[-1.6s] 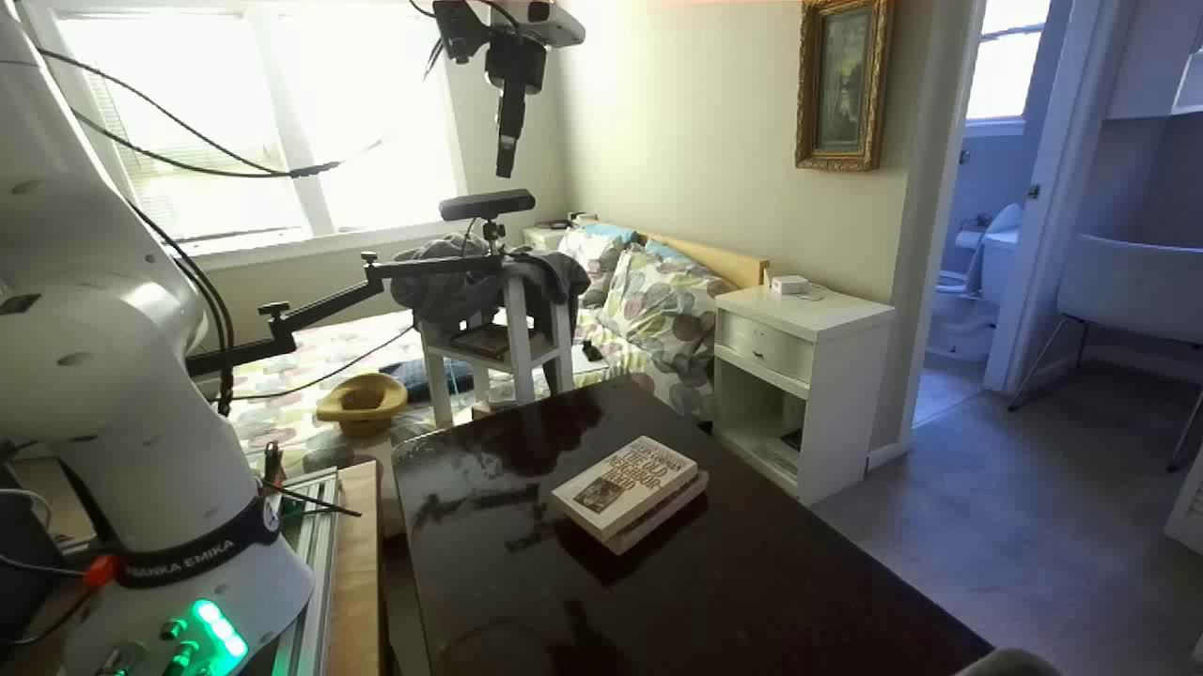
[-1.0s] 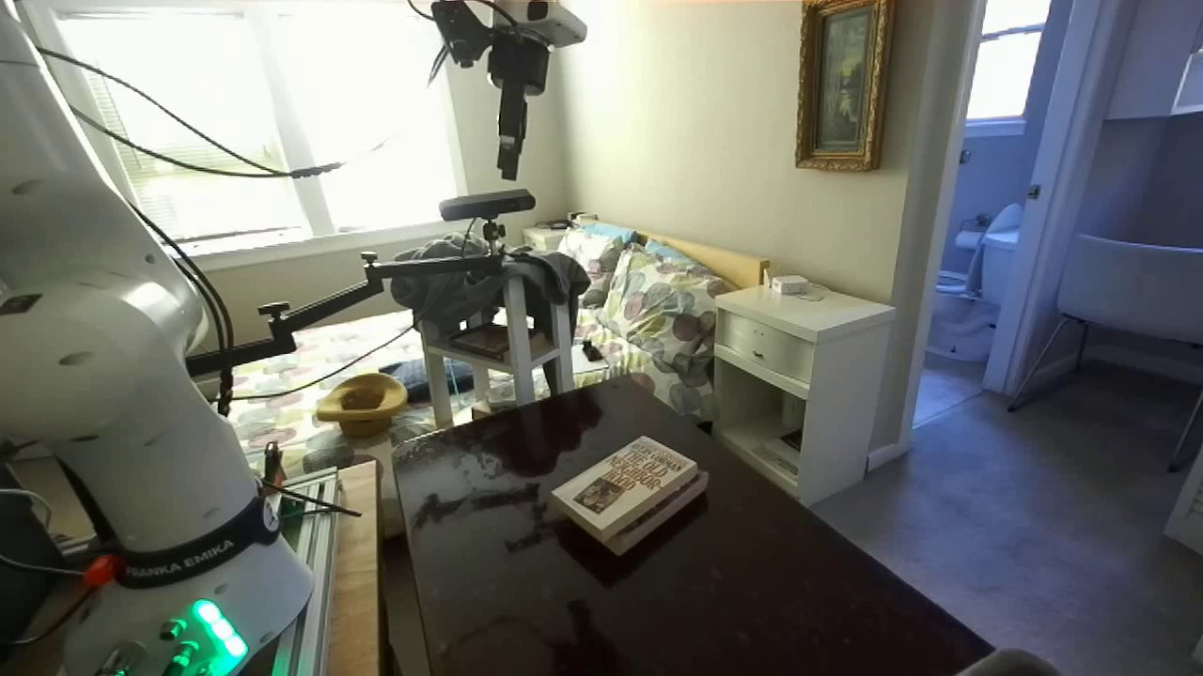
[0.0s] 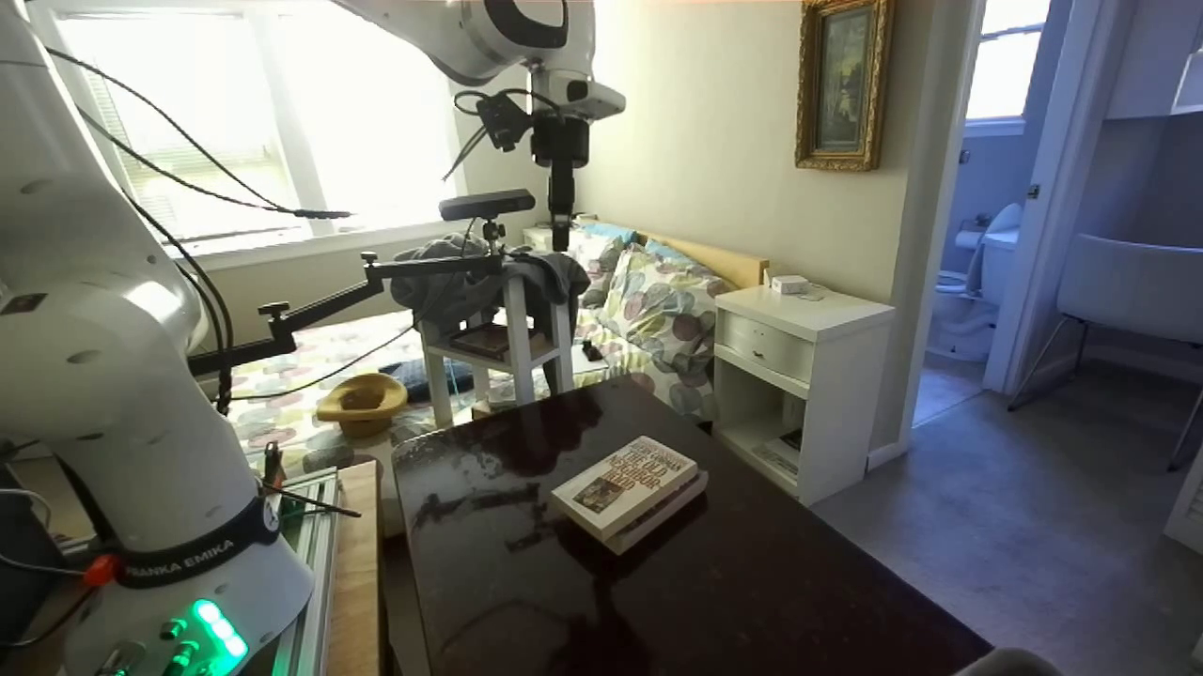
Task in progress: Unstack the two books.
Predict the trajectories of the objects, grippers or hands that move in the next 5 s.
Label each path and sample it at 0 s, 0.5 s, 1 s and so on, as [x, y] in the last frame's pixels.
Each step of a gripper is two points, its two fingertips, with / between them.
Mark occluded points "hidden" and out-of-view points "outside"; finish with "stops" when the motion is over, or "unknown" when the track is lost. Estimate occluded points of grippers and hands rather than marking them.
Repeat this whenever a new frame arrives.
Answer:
gripper: [564, 245]/[564, 250] [589, 242]/[585, 257] [616, 295]/[613, 296] [605, 347]/[598, 345] [587, 391]/[577, 387] [589, 387]/[573, 386] [600, 400]/[575, 400] [608, 421]/[581, 413] [598, 450]/[570, 441] [598, 463]/[568, 459] [604, 462]/[572, 464]

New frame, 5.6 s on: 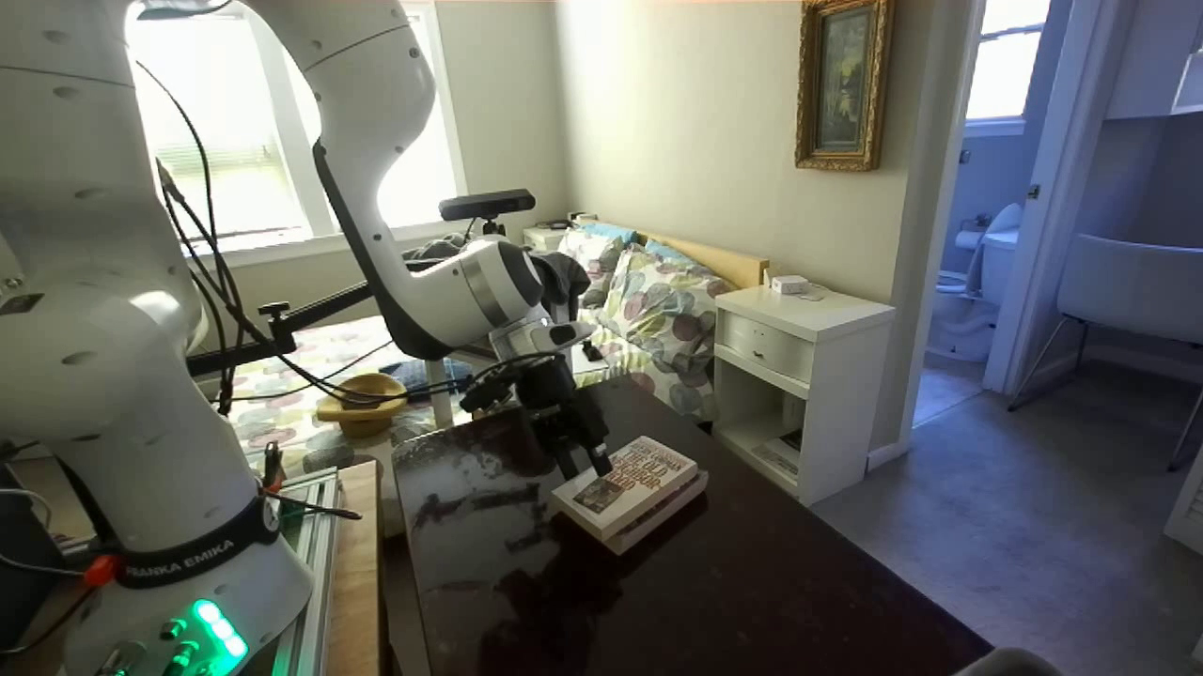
white paperback book: [626, 486] [627, 487] [641, 492] [649, 485] [658, 478] [663, 474] [649, 475] stops
purple paperback book: [632, 501] [632, 502] [643, 505] [651, 504] stops
gripper: [606, 471]/[576, 475] [606, 483]/[581, 486] [604, 490]/[593, 491] [613, 479]/[606, 480] [619, 466]/[612, 468] [635, 440]/[629, 443] [642, 424]/[637, 428] [632, 412]/[619, 421] [618, 419]/[594, 428] [617, 439]/[591, 446] [619, 453]/[592, 462]

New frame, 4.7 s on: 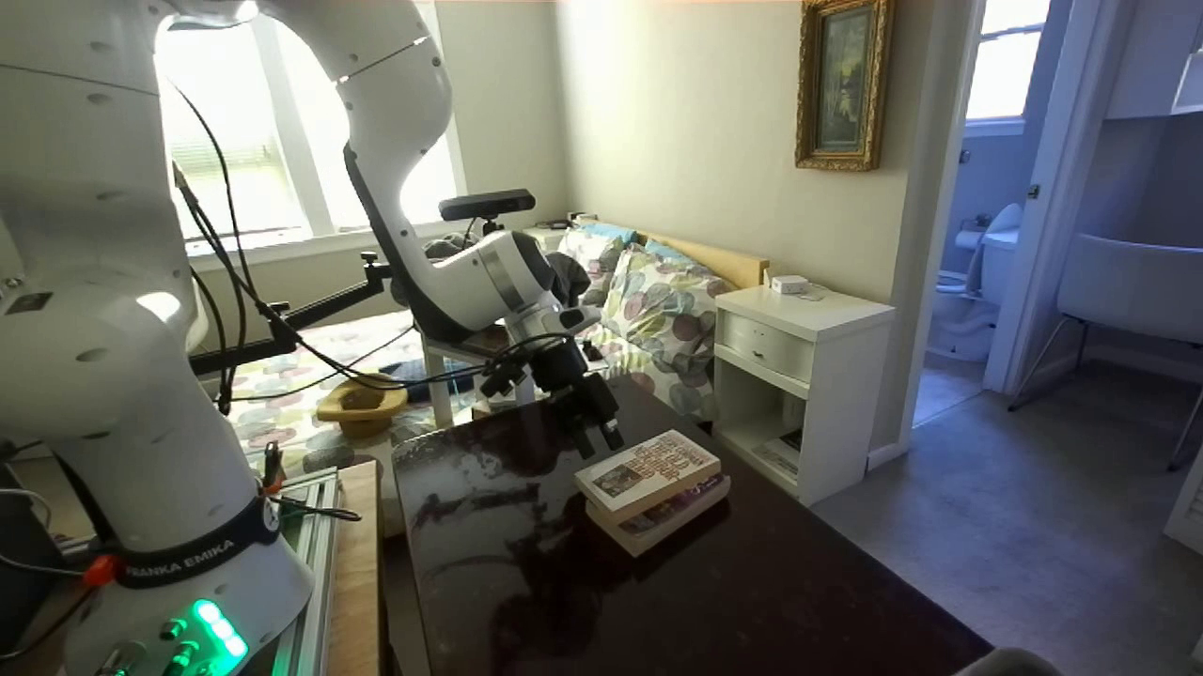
gripper: [619, 446]/[593, 454] [619, 458]/[593, 468] [620, 468]/[601, 478] [615, 476]/[610, 479] [620, 461]/[619, 461] [642, 419]/[629, 423] [652, 418]/[631, 420] [668, 420]/[651, 420] [682, 424]/[664, 424] [683, 431]/[664, 432] [682, 433]/[664, 440]

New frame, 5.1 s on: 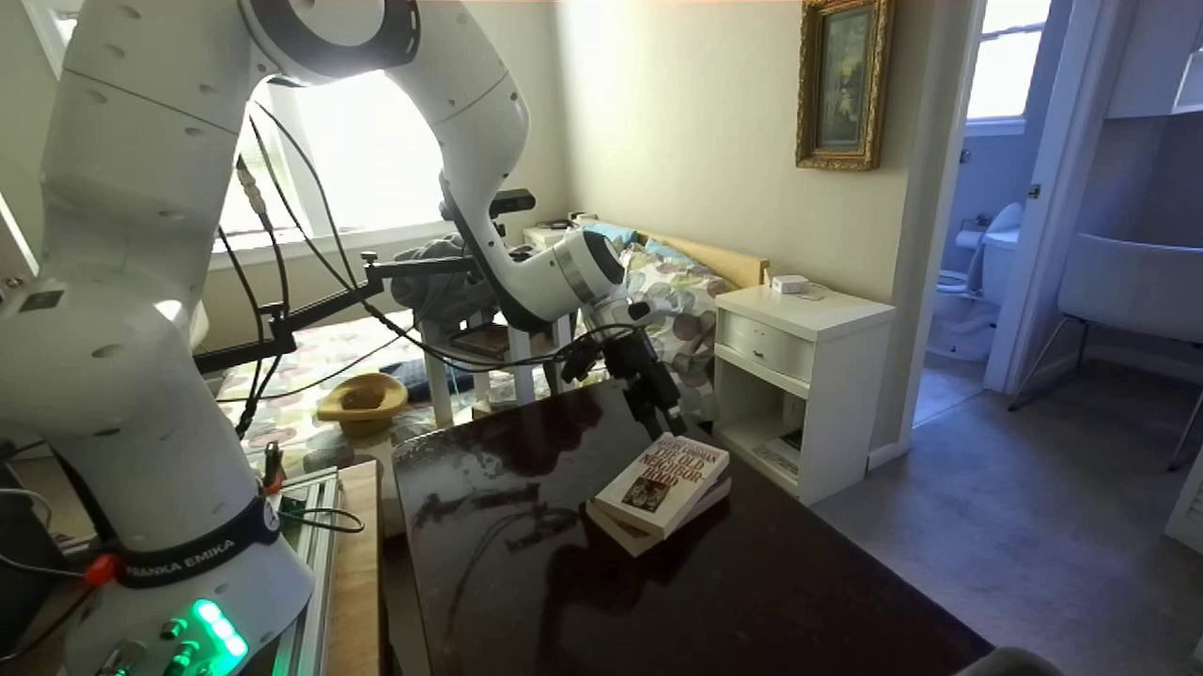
white paperback book: [662, 483] [662, 483] [662, 483] [662, 483] [662, 483] [667, 490] [669, 489] [668, 465] [643, 439] [627, 436] [625, 443]
gripper: [682, 433]/[663, 441] [678, 436]/[659, 447] [683, 426]/[663, 445] [685, 428]/[664, 449] [685, 433]/[666, 454] [682, 449]/[674, 457] [684, 447]/[679, 452] [686, 419]/[681, 424] [662, 389]/[658, 393] [647, 386]/[642, 391] [638, 398]/[634, 402]

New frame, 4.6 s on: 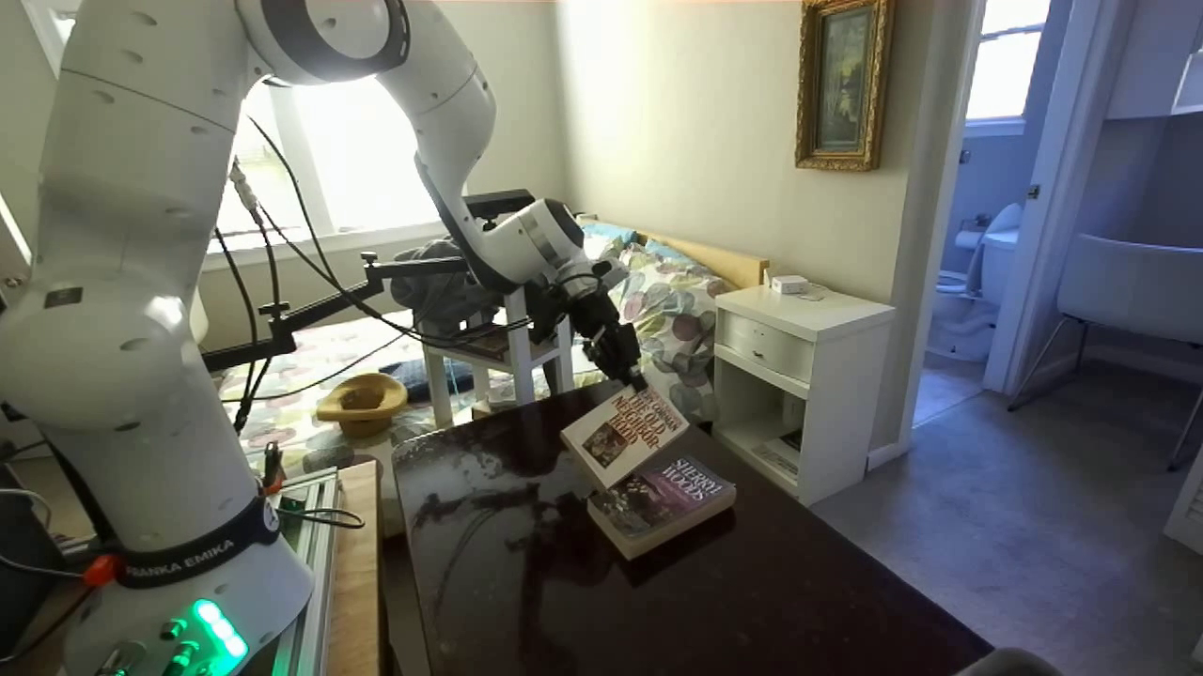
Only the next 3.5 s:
gripper: [645, 388]/[641, 392] [637, 400]/[633, 404] [642, 398]/[632, 407] [645, 368]/[627, 380] [658, 363]/[636, 365] [633, 384]/[614, 373] [607, 399]/[592, 383] [601, 393]/[589, 377]

